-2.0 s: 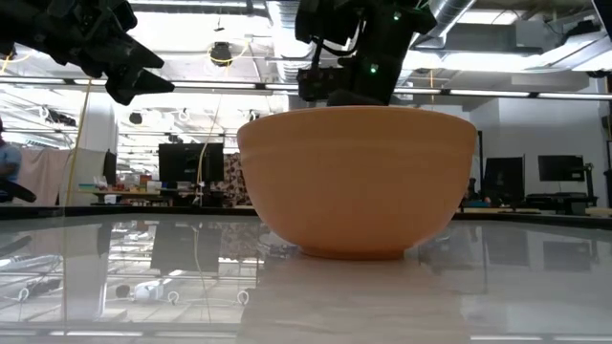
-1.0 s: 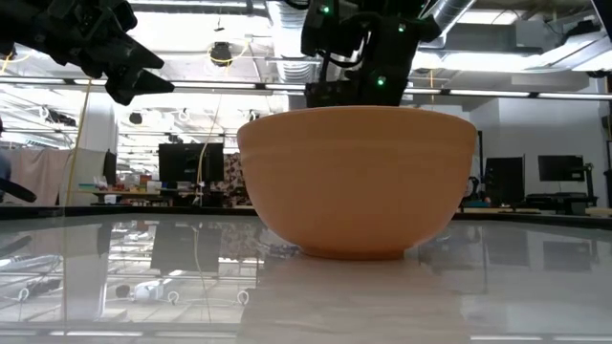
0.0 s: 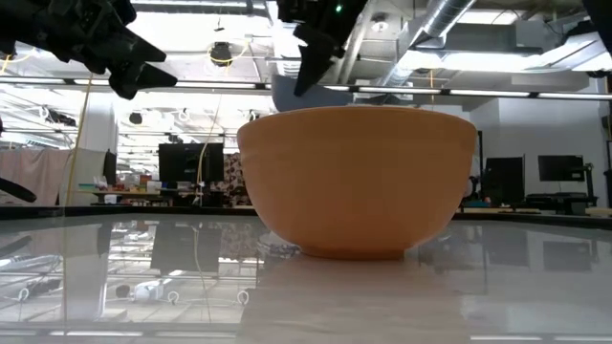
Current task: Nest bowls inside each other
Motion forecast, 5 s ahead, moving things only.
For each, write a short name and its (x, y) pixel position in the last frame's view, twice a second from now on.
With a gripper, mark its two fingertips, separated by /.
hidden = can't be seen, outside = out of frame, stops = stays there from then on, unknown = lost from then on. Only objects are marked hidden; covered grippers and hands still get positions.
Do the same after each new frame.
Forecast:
blue bowl: (310, 100) (314, 114) hidden hidden hidden hidden hidden hidden hidden hidden hidden
robot's left gripper: (176, 81)/(167, 59) (177, 80)/(167, 60) (177, 81)/(167, 60) (176, 83)/(166, 62) (176, 83)/(166, 62) (175, 85)/(165, 65) (175, 86)/(165, 66) (171, 93)/(161, 72) (170, 93)/(161, 72) (173, 90)/(163, 68) (185, 39)/(173, 15)
robot's right gripper: (298, 93)/(298, 93) (299, 104)/(299, 104) (292, 101)/(292, 102) (301, 123)/(301, 123) (300, 125)/(300, 125) (296, 143)/(297, 144) (297, 120)/(300, 123) (430, 120)/(433, 125) outside outside outside

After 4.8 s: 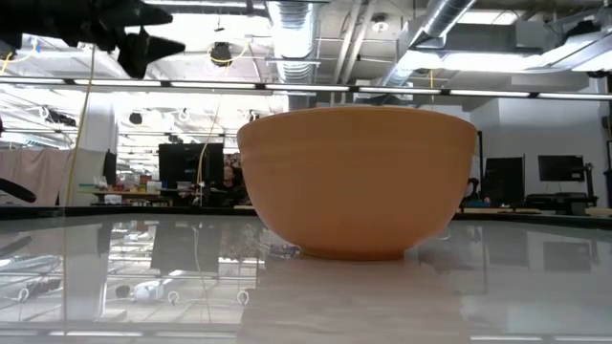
pink bowl: hidden hidden hidden hidden hidden hidden (540, 164) (392, 119) (323, 101) (309, 105) hidden
robot's left gripper: (185, 51)/(175, 25) (185, 38)/(172, 18) (188, 56)/(175, 38) (187, 76)/(174, 58) (187, 77)/(174, 59) (187, 77)/(174, 59) (188, 75)/(179, 53) (188, 80)/(182, 57) (188, 81)/(182, 58) stops
robot's right gripper: outside outside outside outside outside outside (509, 150)/(509, 150) (378, 124)/(378, 124) (314, 104)/(314, 103) (308, 107)/(308, 107) (315, 119)/(315, 119)

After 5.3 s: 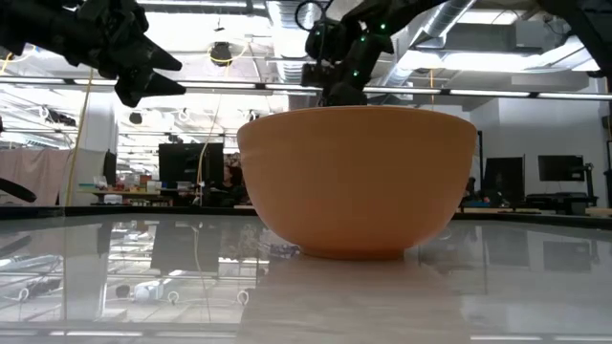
orange bowl: (357, 180) (357, 180) (357, 180) (357, 180) (357, 180) (357, 180) (357, 180) (357, 180) (356, 181) (355, 184) (306, 116)
robot's left gripper: (185, 89)/(182, 67) (184, 92)/(181, 71) (184, 87)/(178, 66) (178, 35)/(159, 4) (147, 35)/(129, 6) (146, 43)/(127, 14) (158, 68)/(142, 40) (162, 82)/(149, 56) (162, 88)/(149, 63) (162, 93)/(152, 69) (160, 105)/(151, 84)
robot's right gripper: (317, 144)/(317, 144) (312, 129)/(312, 129) (298, 48)/(295, 65) (315, 38)/(301, 58) (326, 68)/(318, 87) (341, 5)/(328, 30) (321, 42)/(323, 63) (355, 108)/(361, 120) (365, 192)/(371, 196) (362, 191)/(362, 191) (334, 177)/(334, 177)

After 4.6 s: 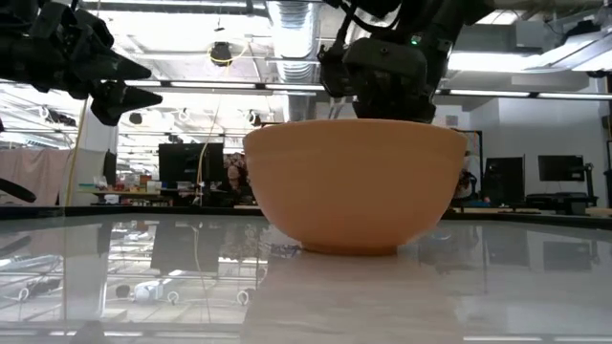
orange bowl: (355, 184) (294, 98) (265, 59) (284, 90) (303, 121) (308, 131) (309, 136) (311, 141) (308, 143) (304, 143) (301, 143)
robot's left gripper: (161, 97)/(151, 74) (159, 109)/(152, 90) (158, 117)/(154, 100) (158, 117)/(154, 100) (158, 117)/(155, 99) (157, 120)/(155, 101) (156, 123)/(153, 105) (155, 125)/(153, 107) stops
robot's right gripper: (361, 191)/(361, 191) (318, 159)/(318, 159) (289, 59)/(290, 59) (327, 90)/(327, 90) (321, 130)/(322, 130) (328, 136)/(330, 137) (324, 133)/(331, 137) (323, 133)/(330, 135) (320, 128)/(327, 131) (311, 138)/(315, 141) (308, 137)/(313, 140)

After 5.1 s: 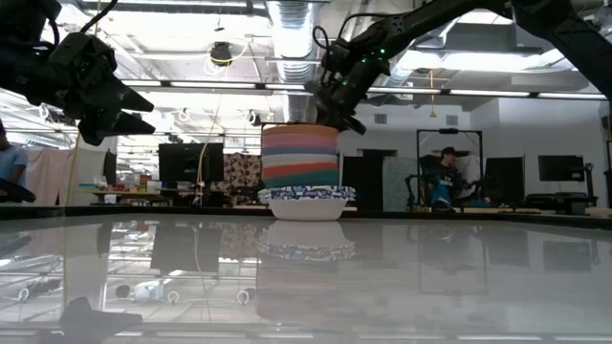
robot's left gripper: (153, 128)/(152, 109) (153, 128)/(152, 109) (153, 129)/(152, 110) (158, 116)/(157, 94) (158, 116)/(157, 93) (158, 117)/(158, 93) (158, 118)/(160, 95) (158, 119)/(160, 95) (164, 91)/(161, 62) (159, 35)/outside (154, 35)/outside
robot's right gripper: (309, 138)/(313, 141) (308, 137)/(319, 145) (311, 136)/(322, 144) (318, 74)/(326, 85) (361, 5)/(360, 24) outside outside/(427, 6) (444, 6)/(431, 29) outside/(438, 5) outside (486, 26)/(470, 47)

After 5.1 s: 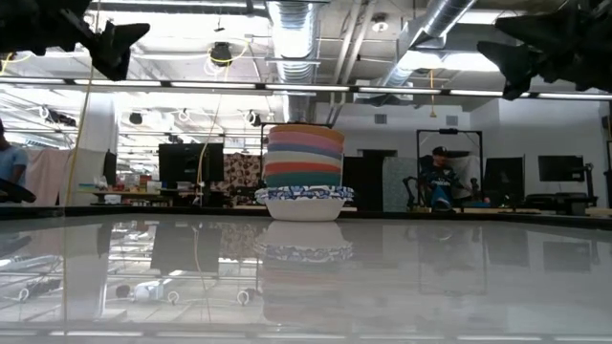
robot's left gripper: (151, 29)/outside (149, 50)/(116, 17) (150, 63)/(118, 36) (162, 96)/(139, 73) (164, 104)/(146, 84) stops
robot's right gripper: (489, 27)/(471, 48) (489, 30)/(473, 52) (486, 51)/(472, 71) (486, 56)/(471, 75) (485, 64)/(471, 83) (477, 89)/(469, 105) stops

